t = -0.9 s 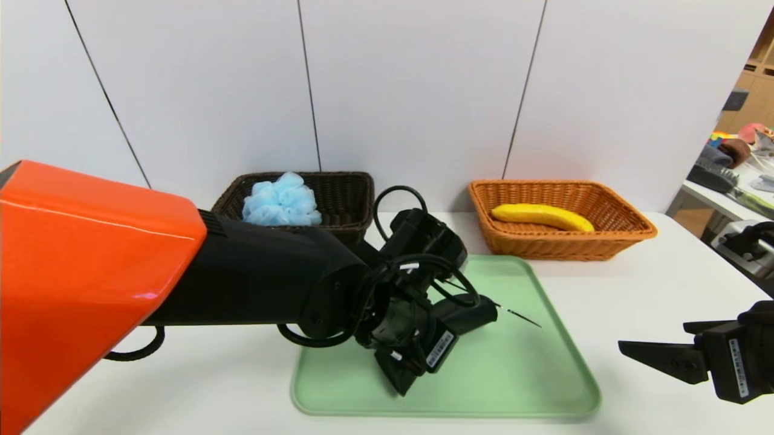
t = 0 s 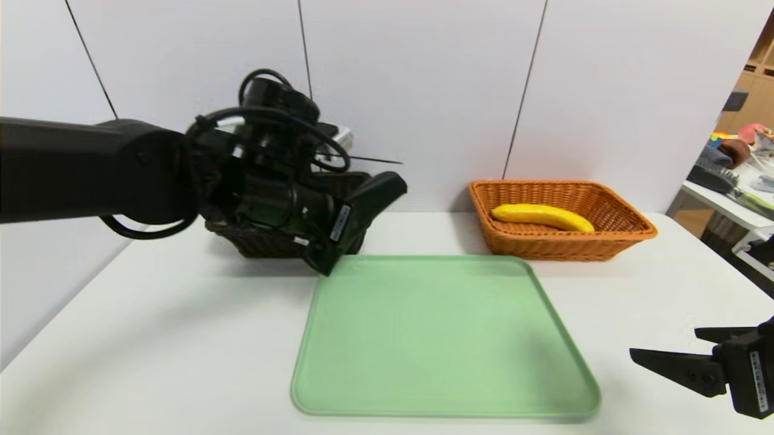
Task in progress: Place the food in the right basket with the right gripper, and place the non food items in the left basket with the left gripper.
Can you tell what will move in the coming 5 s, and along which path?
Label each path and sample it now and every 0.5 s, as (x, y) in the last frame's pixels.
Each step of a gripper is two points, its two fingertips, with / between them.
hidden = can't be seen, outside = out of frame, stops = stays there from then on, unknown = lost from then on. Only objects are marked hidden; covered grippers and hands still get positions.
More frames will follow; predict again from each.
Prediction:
black oblong case: (370, 199) (344, 184) (319, 169) (315, 173) (326, 189) (329, 198) (327, 198) (323, 197) stops
robot's left gripper: (331, 208)/(345, 214) (274, 170)/(285, 178) (278, 162)/(285, 173) (304, 166)/(308, 177) (316, 189)/(320, 199) (317, 197)/(321, 207) (310, 184)/(321, 210) (298, 166)/(313, 201) (282, 145)/(300, 185) (255, 133)/(286, 172) (230, 182)/(279, 202)
robot's right gripper: (636, 349)/(699, 329) (642, 366)/(706, 344) (644, 372)/(709, 350) (645, 379)/(710, 357) (643, 376)/(709, 356) (642, 375)/(708, 356) (642, 376)/(707, 356) (641, 375)/(706, 356) (639, 369)/(703, 350) (638, 361)/(703, 343) (637, 342)/(702, 325)

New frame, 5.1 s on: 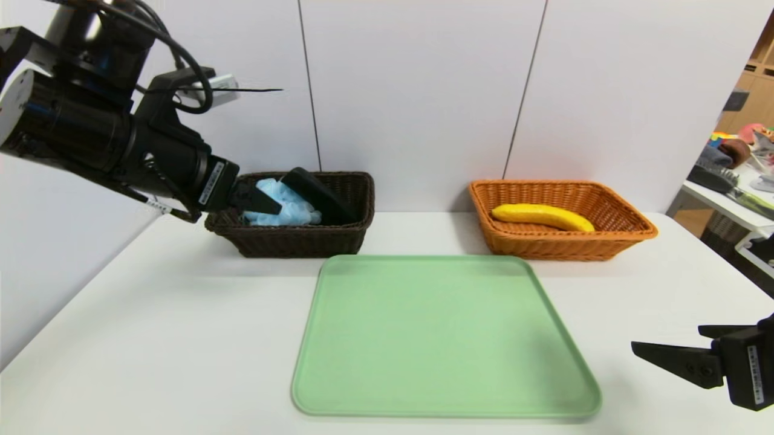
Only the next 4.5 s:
robot's left gripper: (223, 193)/(273, 211) (141, 251)/(214, 255) (72, 296)/(157, 298) outside/(78, 385) outside outside outside outside outside outside
robot's right gripper: (637, 339)/(703, 322) (667, 312)/(743, 302) (743, 350)/outside outside outside outside outside outside outside outside

